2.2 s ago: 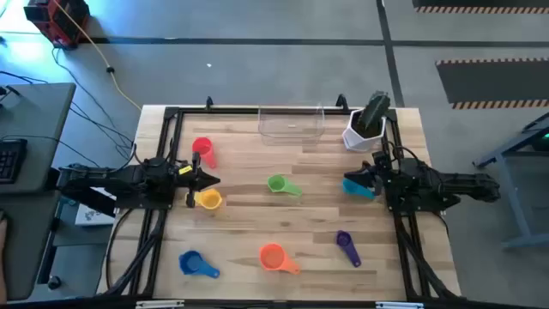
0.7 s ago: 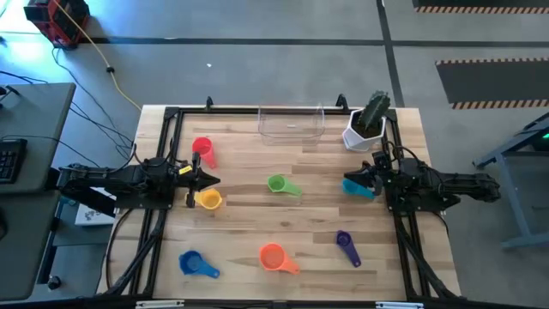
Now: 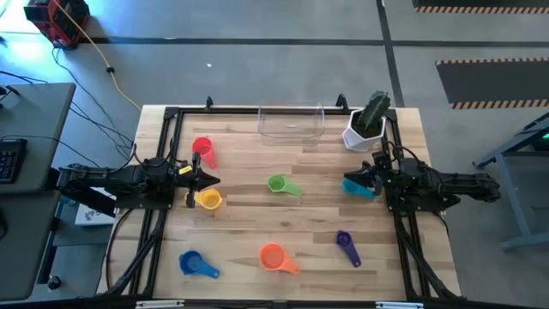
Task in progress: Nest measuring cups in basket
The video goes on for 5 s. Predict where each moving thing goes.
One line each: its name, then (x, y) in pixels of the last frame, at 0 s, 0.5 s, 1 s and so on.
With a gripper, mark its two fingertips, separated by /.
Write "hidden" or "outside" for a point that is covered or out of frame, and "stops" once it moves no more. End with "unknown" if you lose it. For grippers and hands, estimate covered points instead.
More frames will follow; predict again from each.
robot's left gripper: (220, 182)/(220, 182) (220, 182)/(220, 182) (220, 182)/(220, 182) (220, 182)/(220, 182) (220, 182)/(220, 182) (220, 182)/(220, 182) (221, 177)/(221, 179) (218, 160)/(219, 165) (214, 146)/(216, 151) (219, 127)/(222, 132) (208, 125)/(213, 127)

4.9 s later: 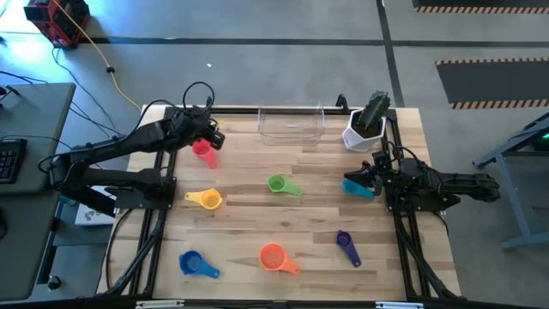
red measuring cup: (204, 152) (204, 152) (204, 152) (204, 152) (204, 152) (204, 152) (204, 152) (206, 149) (209, 149) hidden (258, 209)
robot's left gripper: (211, 123)/(215, 125) (208, 138)/(211, 141) (196, 148)/(197, 153) (191, 153)/(191, 158) (195, 153)/(195, 157) (196, 153)/(195, 158) (198, 152)/(197, 156) (198, 154)/(198, 154) (205, 158)/(205, 158) (231, 179)/(231, 179) (254, 219)/(254, 219)

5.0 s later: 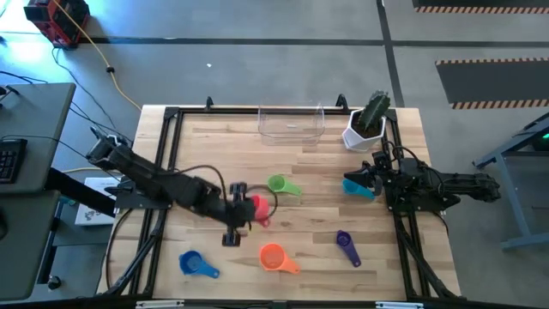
red measuring cup: (258, 209) (270, 231) (272, 241) (274, 251) (273, 253) (273, 255) (273, 256) (275, 258) stops
robot's left gripper: (254, 219)/(254, 219) (265, 238)/(265, 239) (270, 254)/(270, 255) (267, 262)/(267, 262) (267, 264)/(267, 265) (268, 266)/(267, 267) (267, 260)/(267, 262) (267, 258)/(267, 261) (248, 252)/(248, 255) (218, 250)/(219, 252) (202, 250)/(202, 253)

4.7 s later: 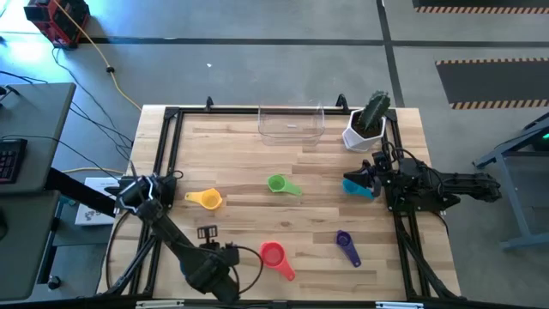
robot's left gripper: (212, 250)/(212, 253) (197, 248)/(197, 250) (188, 242)/(188, 243) (176, 230)/(176, 234) (188, 247)/(189, 253) (195, 250)/(194, 256) (194, 252)/(194, 258) (198, 249)/(197, 254) (195, 247)/(195, 253) (195, 246)/(195, 250) (198, 247)/(198, 247)

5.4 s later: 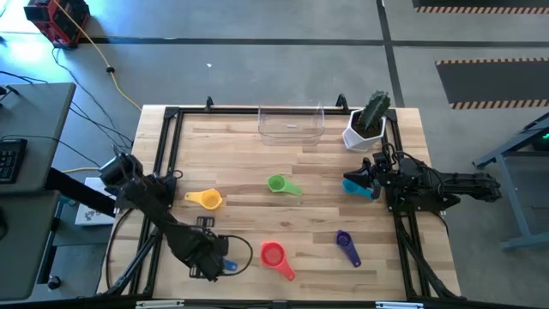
dark blue measuring cup: (214, 258) (232, 253) (256, 254) (263, 257) (267, 258) stops
robot's left gripper: (209, 246)/(209, 246) (226, 239)/(226, 239) (251, 237)/(251, 237) (265, 238)/(265, 238) (270, 242)/(270, 242) (269, 242)/(269, 242) (268, 241)/(267, 243) (270, 238)/(268, 241) (270, 255)/(268, 259) (255, 271)/(254, 275) (252, 276)/(251, 280)

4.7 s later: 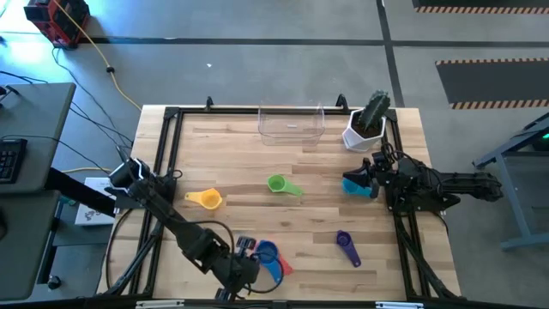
robot's left gripper: (253, 275)/(251, 279) (256, 275)/(255, 280) (260, 274)/(259, 278) (262, 276)/(261, 280) (261, 278)/(260, 282) (266, 275)/(264, 279) (268, 270)/(267, 274) (272, 265)/(271, 269) (269, 264)/(268, 268) (262, 257)/(262, 262) (238, 239)/(238, 242)
robot's right gripper: (343, 175)/(343, 175) (360, 170)/(360, 170) (333, 190)/(333, 190) (320, 218)/(320, 218) (303, 237)/(303, 237) (291, 250)/(291, 250) (289, 254)/(289, 254) (289, 261)/(289, 261) (289, 263)/(289, 263) (294, 261)/(294, 261) (301, 254)/(301, 254)

